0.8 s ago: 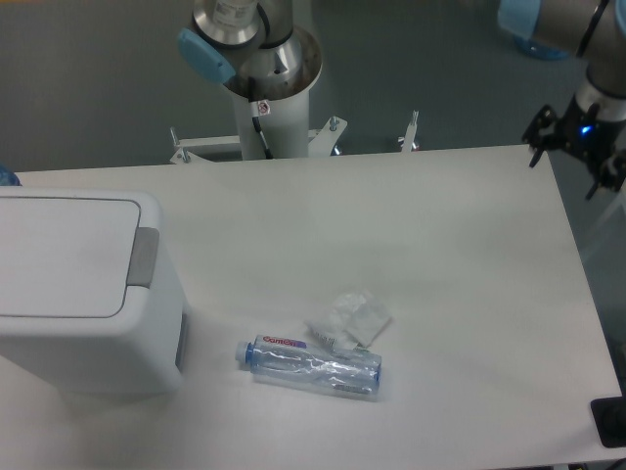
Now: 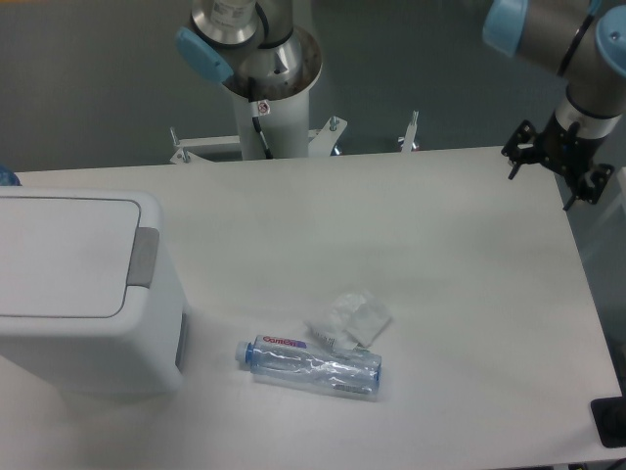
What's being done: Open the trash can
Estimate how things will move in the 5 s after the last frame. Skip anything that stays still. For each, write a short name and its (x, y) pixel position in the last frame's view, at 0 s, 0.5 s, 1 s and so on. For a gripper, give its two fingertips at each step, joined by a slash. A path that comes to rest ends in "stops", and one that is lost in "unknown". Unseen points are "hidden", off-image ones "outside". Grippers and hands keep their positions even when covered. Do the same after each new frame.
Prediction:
white trash can lid: (65, 258) (65, 258) (65, 258) (65, 258) (65, 258) (65, 258) (65, 258) (65, 258) (20, 185) hidden hidden
gripper: (568, 206)/(516, 178) (541, 202)/(484, 182) (462, 237)/(401, 222) (379, 249)/(314, 234) (284, 267)/(213, 247) (234, 278)/(162, 255) (218, 286)/(148, 263) (219, 286)/(149, 263) (219, 288)/(150, 266) (219, 285)/(149, 262) (321, 278)/(250, 266)

